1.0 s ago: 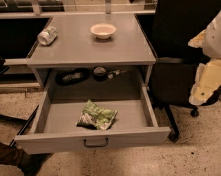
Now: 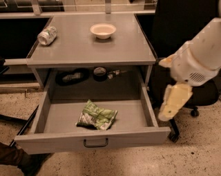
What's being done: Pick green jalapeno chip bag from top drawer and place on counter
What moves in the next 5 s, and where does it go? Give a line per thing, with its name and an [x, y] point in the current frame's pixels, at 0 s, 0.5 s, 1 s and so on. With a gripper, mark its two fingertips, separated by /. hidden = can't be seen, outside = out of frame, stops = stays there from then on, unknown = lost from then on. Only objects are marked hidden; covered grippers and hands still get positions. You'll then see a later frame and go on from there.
robot gripper: [159, 63]/[162, 119] [136, 73]/[139, 125] [129, 76]/[132, 126] [115, 84]/[118, 131] [110, 84]/[112, 129] [105, 81]/[105, 125] [98, 78]/[97, 119] [99, 84]/[95, 123] [98, 87]/[93, 124] [92, 91]/[89, 127] [89, 96]/[86, 124]

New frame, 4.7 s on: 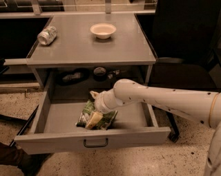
green jalapeno chip bag: [97, 117] [97, 116] [96, 115] [97, 105] [97, 94] [95, 86] [91, 77] [83, 59] [72, 32] [80, 28] [88, 34]
robot gripper: [90, 92]/[87, 128] [88, 98]/[86, 123] [86, 103]/[84, 117] [86, 94]/[85, 103] [85, 83]/[85, 90] [84, 75]/[84, 83] [79, 66]/[79, 74] [70, 48]/[71, 57] [59, 20]/[60, 29] [67, 16]/[67, 24] [76, 23]/[76, 30]

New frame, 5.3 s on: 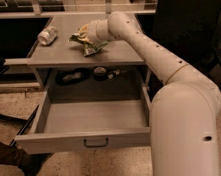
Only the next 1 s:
robot gripper: [78, 32]/[78, 38] [79, 37]/[80, 44] [79, 37]/[79, 44]

